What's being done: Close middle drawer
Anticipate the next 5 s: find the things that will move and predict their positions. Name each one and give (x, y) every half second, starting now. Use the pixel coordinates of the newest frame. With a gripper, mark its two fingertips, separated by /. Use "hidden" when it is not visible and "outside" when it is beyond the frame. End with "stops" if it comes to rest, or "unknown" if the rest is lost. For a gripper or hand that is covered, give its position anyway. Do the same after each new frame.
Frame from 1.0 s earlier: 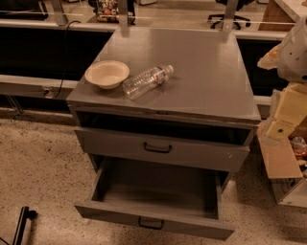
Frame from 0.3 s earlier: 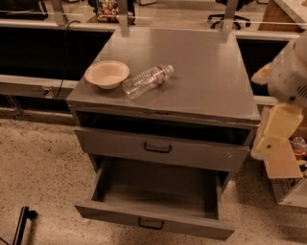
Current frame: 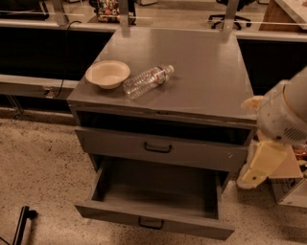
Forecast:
gray drawer with black handle: (155, 196) (155, 196) (155, 196) (155, 196) (155, 196) (155, 196) (155, 196) (155, 196) (155, 196) (155, 194) (157, 185)
robot gripper: (242, 105)/(242, 185) (236, 123)/(234, 198) (217, 141)/(217, 210) (200, 185)/(204, 243) (195, 196)/(201, 243) (191, 203)/(196, 243) (183, 220)/(185, 241) (178, 235)/(178, 241) (178, 243)/(178, 243) (175, 235)/(175, 239) (174, 224)/(174, 228)

